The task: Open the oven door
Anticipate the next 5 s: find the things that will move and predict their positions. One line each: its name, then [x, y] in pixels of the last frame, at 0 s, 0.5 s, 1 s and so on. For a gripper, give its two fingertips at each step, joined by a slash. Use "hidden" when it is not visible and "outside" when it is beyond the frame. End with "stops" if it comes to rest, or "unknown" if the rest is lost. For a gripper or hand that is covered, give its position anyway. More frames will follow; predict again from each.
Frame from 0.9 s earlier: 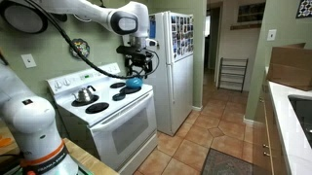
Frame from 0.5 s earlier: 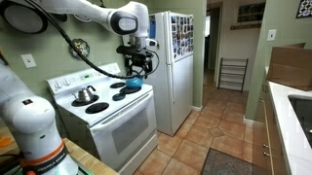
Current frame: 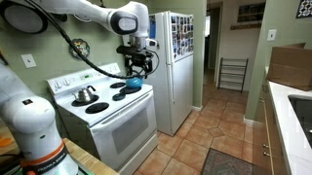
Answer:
gripper: [146, 79]/[132, 76] [136, 80]/[123, 78] [132, 90]/[121, 87] [130, 99]/[121, 96] [130, 100]/[121, 97] [130, 101]/[121, 97] [128, 108]/[120, 104] [131, 112]/[123, 107] [132, 114]/[125, 109] [133, 116]/[127, 111] [134, 117]/[128, 112]

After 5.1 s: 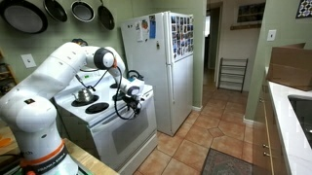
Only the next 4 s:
white oven door: [129, 128] [129, 128] [130, 128] [132, 129] [135, 132] [142, 139] [150, 147] [153, 148] [153, 148]
gripper: [134, 117]/[128, 112] [135, 117]/[128, 112] [136, 117]/[130, 113] [141, 119]/[134, 114] [144, 122]/[137, 116] [159, 133]/[151, 126] [177, 147]/[167, 138] [175, 137]/[165, 130] [164, 126]/[154, 121]

